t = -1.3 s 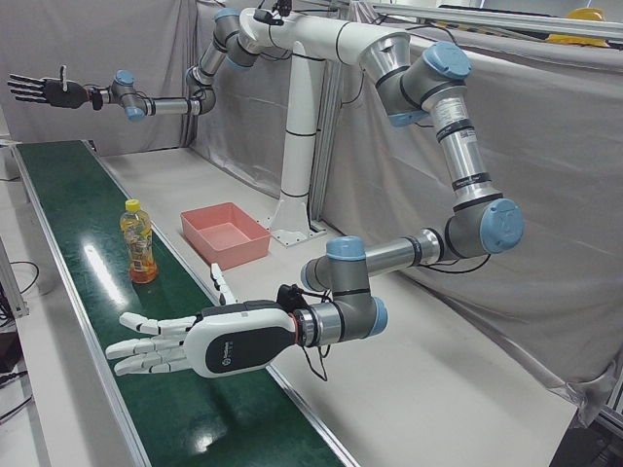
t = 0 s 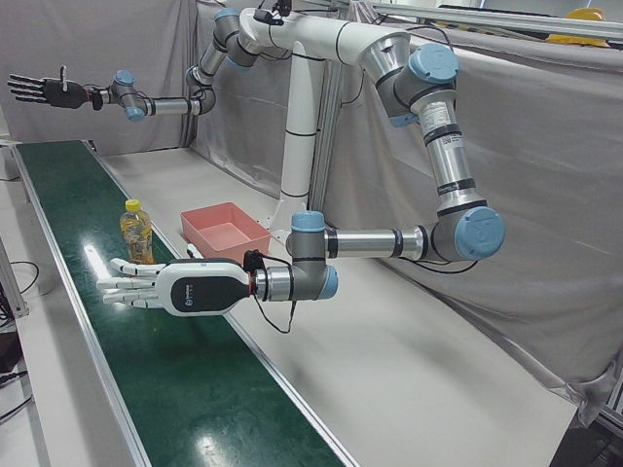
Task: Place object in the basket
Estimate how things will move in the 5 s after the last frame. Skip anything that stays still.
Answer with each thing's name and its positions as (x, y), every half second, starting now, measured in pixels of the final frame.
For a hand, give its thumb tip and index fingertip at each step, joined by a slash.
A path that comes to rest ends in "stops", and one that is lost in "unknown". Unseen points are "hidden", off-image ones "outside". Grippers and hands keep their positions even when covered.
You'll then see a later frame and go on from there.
bottle of amber drink with yellow cap: (138, 243) (138, 243) (138, 243) (138, 243) (138, 243) (138, 243) (138, 243) (142, 232) (146, 221) (174, 207) (204, 193)
right robot hand: (190, 246)/(111, 262) (180, 235)/(103, 253) (170, 225)/(95, 244) (164, 218)/(92, 237) (159, 213)/(89, 231) (154, 215)/(100, 229) (149, 222)/(121, 228) (149, 213)/(125, 220) (150, 204)/(128, 211) (177, 191)/(158, 198) (204, 179)/(189, 184)

